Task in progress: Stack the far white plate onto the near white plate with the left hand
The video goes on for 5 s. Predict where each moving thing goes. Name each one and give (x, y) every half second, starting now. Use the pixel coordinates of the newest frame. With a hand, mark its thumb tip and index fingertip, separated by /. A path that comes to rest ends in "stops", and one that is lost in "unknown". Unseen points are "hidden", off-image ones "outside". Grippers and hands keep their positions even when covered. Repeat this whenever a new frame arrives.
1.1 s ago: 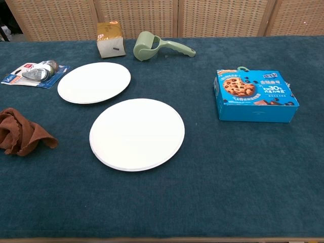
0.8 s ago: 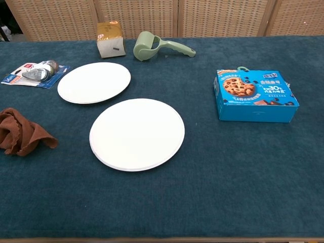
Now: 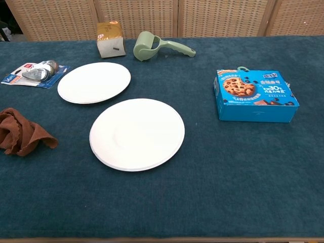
white paper plate: (94, 83) (94, 83) (94, 83) (94, 82) (95, 79) (96, 75) (108, 67) (128, 72) (143, 85) (136, 108) (135, 128)
silver and black robot hand: outside (48, 100)/(61, 47) (67, 108)/(79, 68) (75, 109)/(84, 85) (76, 94)/(82, 90) (77, 85)/(82, 80) (88, 59)/(92, 56) (105, 57)/(110, 55) (119, 71)/(125, 69) (101, 105)/(107, 101) (85, 146)/(107, 107)

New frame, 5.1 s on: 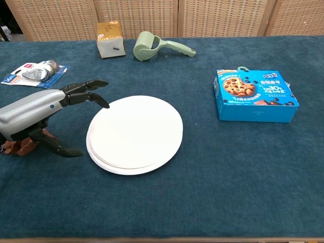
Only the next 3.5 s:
silver and black robot hand: (82, 154)/(108, 107) (66, 156)/(99, 97) (69, 173)/(112, 120) (76, 185)/(124, 136) (76, 194)/(126, 146) (72, 204)/(126, 155) (75, 179)/(127, 123) outside

